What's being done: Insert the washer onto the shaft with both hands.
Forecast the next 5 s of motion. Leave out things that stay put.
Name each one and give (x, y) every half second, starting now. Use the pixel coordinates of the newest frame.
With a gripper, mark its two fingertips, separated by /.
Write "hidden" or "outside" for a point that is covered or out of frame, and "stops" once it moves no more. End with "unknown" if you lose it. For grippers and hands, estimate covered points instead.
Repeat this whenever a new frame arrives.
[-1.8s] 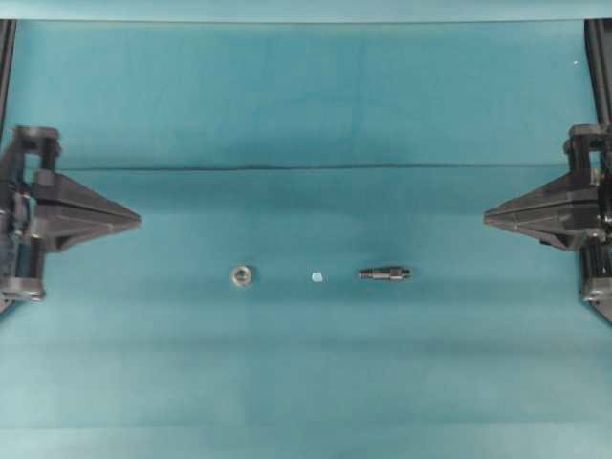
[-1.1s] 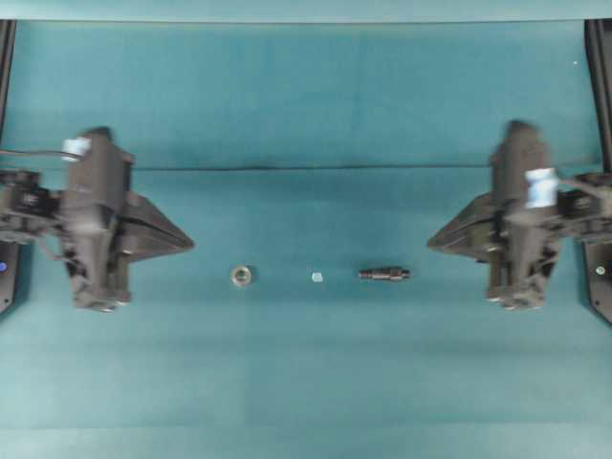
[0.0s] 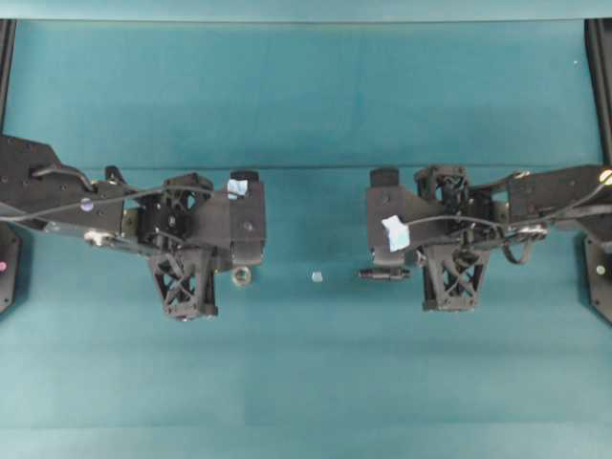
silver metal washer: (242, 276) (242, 276) (242, 276) (242, 276) (242, 276) (242, 276) (242, 276) (242, 276) (242, 277) (244, 276) (256, 267)
robot's left gripper: (243, 267)/(243, 268) (247, 270)/(247, 272) (244, 249)/(244, 302) (244, 248)/(243, 307) (252, 251)/(250, 309) (252, 252)/(250, 309) (253, 252)/(251, 309) (254, 254)/(252, 308) (259, 271)/(258, 292) (259, 273)/(258, 294) (274, 265)/(273, 287)
robot's right gripper: (401, 254)/(401, 254) (396, 262)/(395, 252) (397, 291)/(393, 230) (402, 295)/(398, 234) (399, 299)/(395, 241) (396, 301)/(392, 243) (395, 301)/(392, 245) (395, 296)/(392, 250) (394, 276)/(393, 269) (393, 276)/(393, 269) (384, 274)/(384, 268)

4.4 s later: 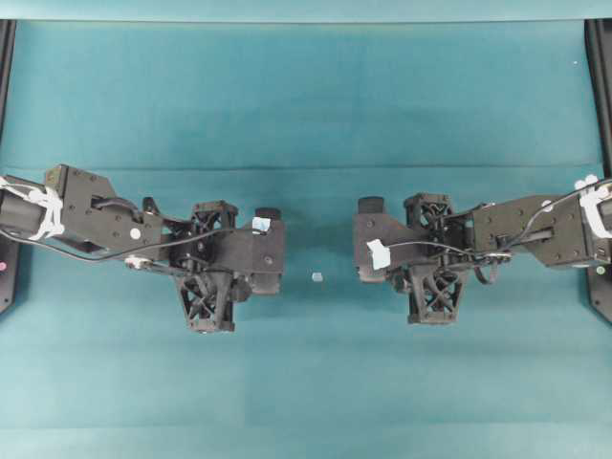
silver metal washer: (242, 277) (254, 269) (264, 252) (271, 233) (278, 232) (292, 240) (299, 244) (300, 240) (302, 240) (304, 239) (308, 241)
dark threaded metal shaft: (383, 273) (376, 271) (362, 267) (347, 262) (341, 260) (335, 254) (329, 248) stops
robot's left gripper: (259, 273)/(258, 294) (269, 269)/(268, 291) (271, 249)/(270, 273) (279, 218)/(279, 244) (282, 219)/(282, 244) (299, 230)/(299, 256) (308, 233)/(307, 258) (309, 224)/(309, 249) (311, 224)/(312, 249) (313, 228)/(313, 253) (313, 231)/(313, 256)
robot's right gripper: (393, 276)/(393, 269) (387, 275)/(387, 269) (377, 266)/(377, 259) (361, 267)/(361, 260) (356, 266)/(356, 259) (349, 259)/(350, 252) (344, 253)/(344, 246) (342, 253)/(342, 246) (342, 254)/(343, 247) (339, 248)/(340, 241) (341, 247)/(341, 240)

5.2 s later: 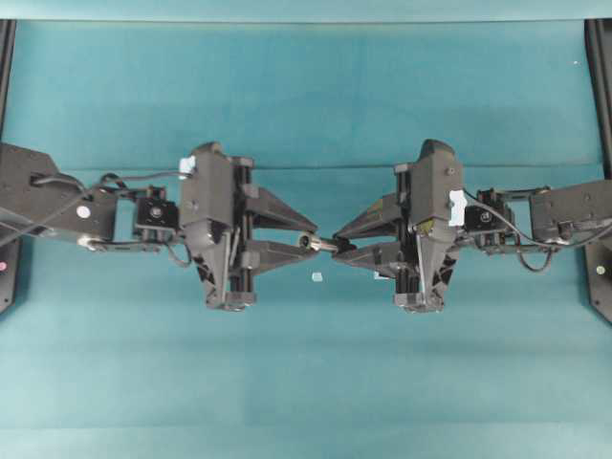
silver metal washer: (310, 242) (319, 246) (324, 246) (328, 246) (330, 247) (328, 248) (329, 249) (329, 249) (330, 253) (331, 257) (332, 258)
dark threaded metal shaft: (328, 245) (328, 247) (325, 247) (322, 247) (323, 247) (323, 247) (324, 247) (325, 248) (326, 252) (327, 256) (327, 257)
robot's left gripper: (317, 233)/(317, 258) (326, 235)/(326, 260) (330, 237)/(331, 262) (336, 238)/(336, 263) (337, 239)/(337, 264) (338, 231)/(339, 275) (338, 231)/(339, 278) (331, 230)/(332, 277) (296, 229)/(296, 276) (286, 228)/(285, 275) (286, 230)/(285, 276)
robot's right gripper: (340, 247)/(341, 240) (341, 251)/(341, 244) (341, 251)/(341, 245) (336, 251)/(336, 244) (336, 251)/(336, 245) (337, 251)/(337, 244) (338, 251)/(338, 244) (338, 251)/(339, 244) (340, 255)/(341, 248) (342, 260)/(342, 253) (342, 261)/(342, 254)

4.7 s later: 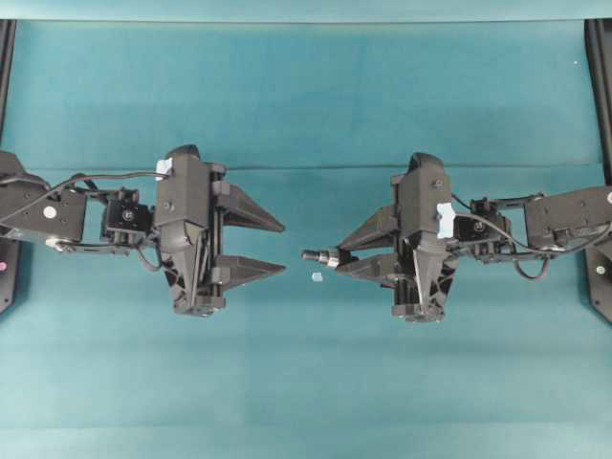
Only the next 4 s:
robot's left gripper: (286, 229)/(285, 275) (286, 231)/(285, 278) (286, 229)/(285, 281) (286, 223)/(285, 289) stops

